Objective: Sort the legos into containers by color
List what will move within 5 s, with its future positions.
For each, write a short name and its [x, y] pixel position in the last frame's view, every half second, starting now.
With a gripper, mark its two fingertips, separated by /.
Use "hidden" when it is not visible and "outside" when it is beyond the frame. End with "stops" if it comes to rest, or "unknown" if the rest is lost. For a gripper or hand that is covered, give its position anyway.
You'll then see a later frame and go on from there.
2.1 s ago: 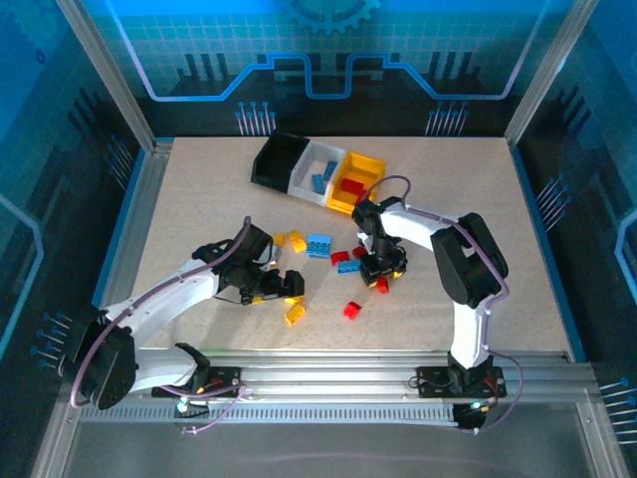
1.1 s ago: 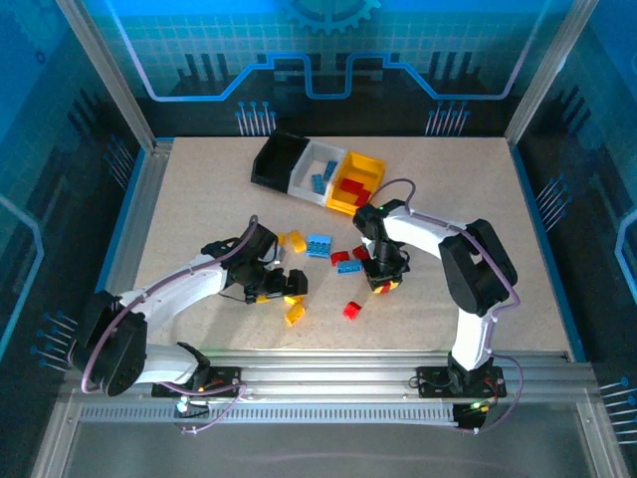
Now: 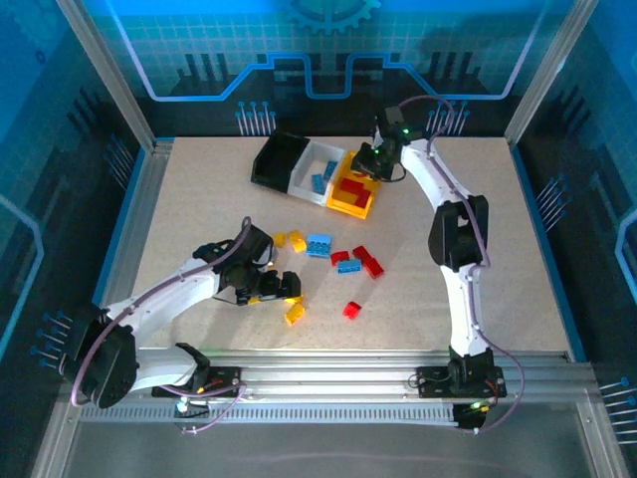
small yellow lego brick: hidden hidden [271, 280] [271, 280] [269, 280] [267, 281] [272, 250] [280, 206] [287, 168] stops
robot's left gripper: [262, 299]/[295, 294] [261, 289]/[294, 284] [253, 285]/[286, 274] [255, 289]/[282, 278] [260, 283]/[280, 275] [262, 283]/[271, 279] [274, 251]/[284, 246] [283, 173]/[291, 166] [278, 166]/[290, 156] [271, 193]/[288, 183] [244, 269]/[273, 261]
robot's right gripper: [353, 171]/[360, 175] [349, 175]/[360, 181] [349, 171]/[366, 179] [353, 193]/[373, 198] [357, 214]/[377, 219] [353, 228]/[374, 233] [354, 236]/[375, 241] [355, 243]/[376, 247] [359, 246]/[381, 250] [352, 261]/[375, 262] [348, 268]/[371, 269]

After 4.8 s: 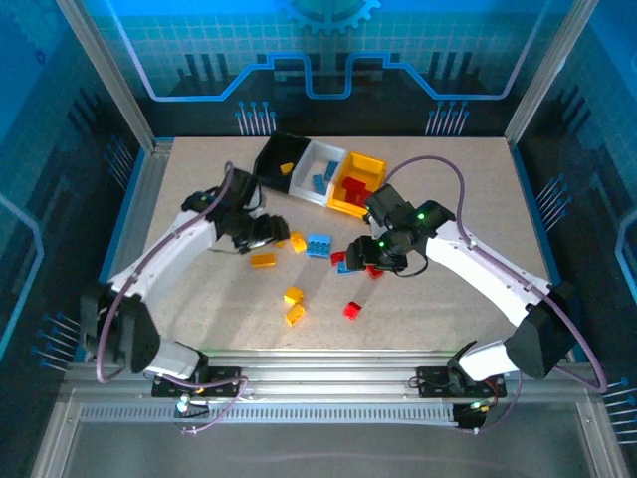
long yellow lego brick: [263, 260] hidden [263, 260] [263, 260] [262, 261] [261, 212] [272, 177] [281, 175] hidden hidden hidden
robot's left gripper: [263, 245]/[285, 238] [235, 273]/[271, 269] [242, 266]/[277, 265] [248, 259]/[281, 259] [253, 262]/[275, 262] [251, 245]/[271, 240] [272, 169]/[285, 156] [276, 175]/[290, 154] [270, 186]/[290, 163] [263, 231]/[294, 229] [265, 240]/[285, 243]
robot's right gripper: [352, 266]/[375, 267] [347, 280]/[370, 282] [342, 281]/[366, 283] [331, 275]/[355, 276] [327, 276]/[351, 276] [325, 263]/[348, 263] [342, 266]/[365, 267] [363, 278]/[388, 280] [363, 279]/[387, 282] [347, 281]/[370, 282] [347, 284]/[370, 284]

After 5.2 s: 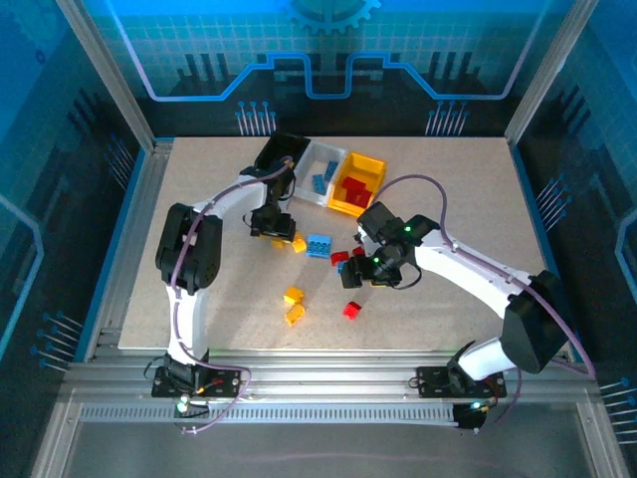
small yellow lego brick: [279, 240] [278, 241] [267, 242] [269, 216] [271, 190] [273, 163] [273, 163] [273, 163] [273, 163] hidden hidden
robot's left gripper: [266, 238]/[285, 241] [269, 240]/[282, 242] [262, 243]/[273, 243] [261, 216]/[268, 208] [271, 159]/[275, 149] [274, 165]/[279, 148] [264, 175]/[278, 155] [272, 236]/[297, 229] [282, 243]/[308, 235] [285, 244]/[308, 234] [288, 247]/[307, 234]
robot's right gripper: [348, 285]/[371, 284] [347, 284]/[370, 283] [344, 282]/[367, 281] [337, 276]/[361, 275] [347, 273]/[371, 272] [360, 278]/[386, 279] [362, 281]/[387, 282] [352, 282]/[377, 283] [357, 287]/[382, 288] [362, 287]/[387, 288] [365, 289]/[390, 290]

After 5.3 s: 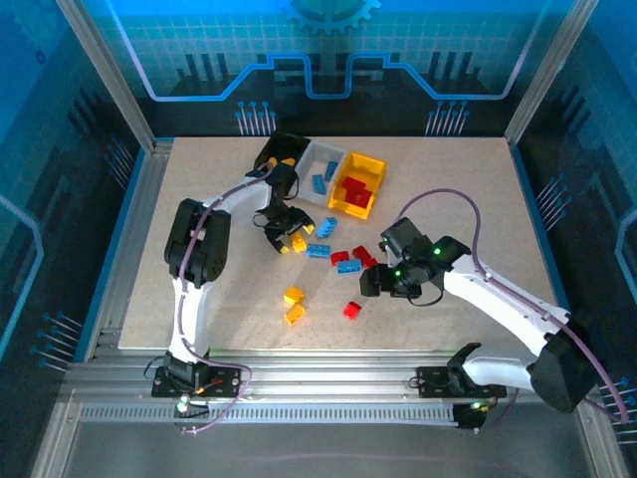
curved yellow lego brick: [297, 241] [295, 243] [293, 244] [268, 174] [277, 169] [283, 166] stops
long blue lego brick: [326, 227] [331, 225] [335, 223] [335, 223] [335, 223] [335, 223] [335, 223] [335, 223] [335, 223] [331, 221] [319, 215]
robot's left gripper: [288, 249]/[307, 234] [287, 250]/[304, 238] [288, 247]/[296, 242] [266, 179]/[273, 171] [279, 173]/[284, 162] [276, 177]/[285, 161] [258, 203]/[278, 189] [245, 290]/[276, 272] [242, 296]/[272, 279] [243, 290]/[275, 275] [244, 291]/[276, 277]
robot's right gripper: [366, 290]/[390, 291] [364, 290]/[389, 293] [356, 286]/[381, 288] [343, 275]/[367, 276] [348, 277]/[373, 277] [346, 279]/[371, 279] [339, 278]/[363, 277] [329, 244]/[353, 247] [329, 221]/[347, 226] [330, 223]/[342, 227] [327, 225]/[333, 227]

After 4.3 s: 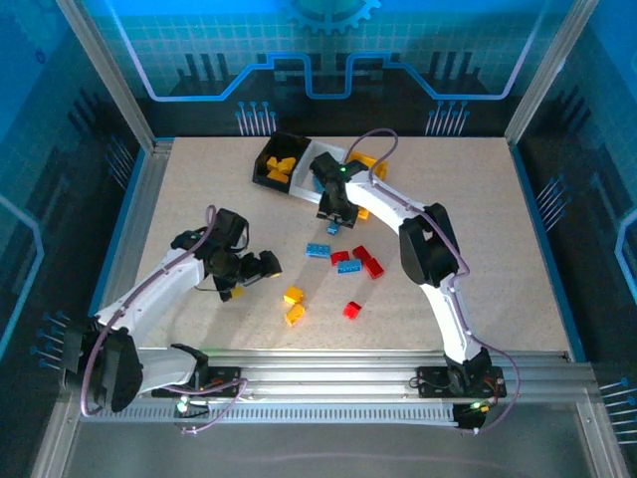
long blue lego brick: [335, 223] [323, 217] [314, 201] [317, 174] [323, 182] stops
long blue lego brick: [348, 266] [348, 266] [348, 266] [348, 266] [348, 266] [348, 266] [348, 266] [348, 266] [348, 267] [348, 273] [347, 281]
robot's left gripper: [244, 291]/[275, 275] [243, 291]/[275, 276] [246, 291]/[277, 276] [245, 291]/[276, 276] [245, 294]/[276, 279] [250, 284]/[281, 269] [261, 282]/[291, 266] [260, 284]/[289, 268] [254, 292]/[284, 276] [249, 291]/[280, 274] [248, 292]/[279, 276]
robot's right gripper: [328, 218]/[344, 224] [333, 225]/[339, 228] [305, 202]/[313, 204] [312, 172]/[318, 175] [314, 175]/[325, 179] [315, 176]/[330, 180] [338, 237]/[353, 228] [353, 271]/[351, 252] [346, 270]/[343, 254] [347, 272]/[345, 261] [346, 266]/[345, 264]

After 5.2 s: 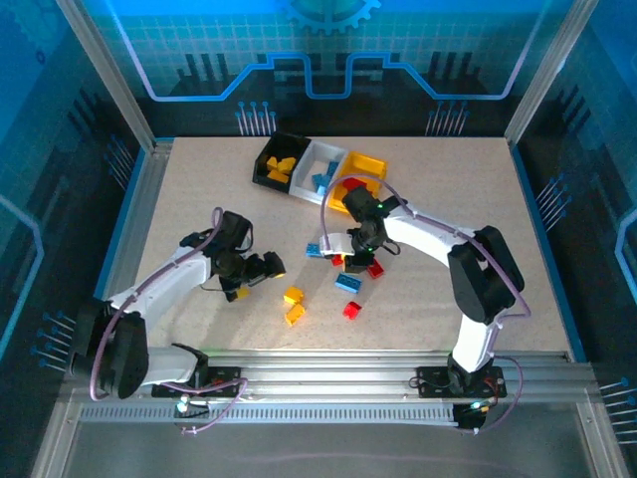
long blue lego brick: [347, 283] [348, 282] [348, 281] [346, 268] [331, 210] [318, 180] [311, 174] stops
curved yellow lego brick: [295, 314] [295, 314] [295, 314] [295, 314] [295, 314] [295, 314] [295, 314] [295, 314] [295, 317] [291, 270] [286, 210]
robot's left gripper: [249, 292]/[279, 275] [253, 290]/[283, 274] [253, 288]/[283, 272] [252, 290]/[282, 273] [252, 290]/[282, 274] [249, 292]/[281, 279] [249, 297]/[282, 287] [272, 309]/[299, 313] [290, 313]/[308, 319] [297, 310]/[306, 313] [290, 234]/[298, 231]
robot's right gripper: [346, 269]/[345, 259] [345, 292]/[346, 274] [347, 292]/[353, 275] [350, 285]/[353, 276] [334, 239]/[340, 233] [307, 177]/[315, 176] [303, 167]/[317, 164] [327, 205]/[341, 198] [349, 234]/[364, 226] [350, 234]/[367, 226] [364, 210]/[392, 205]

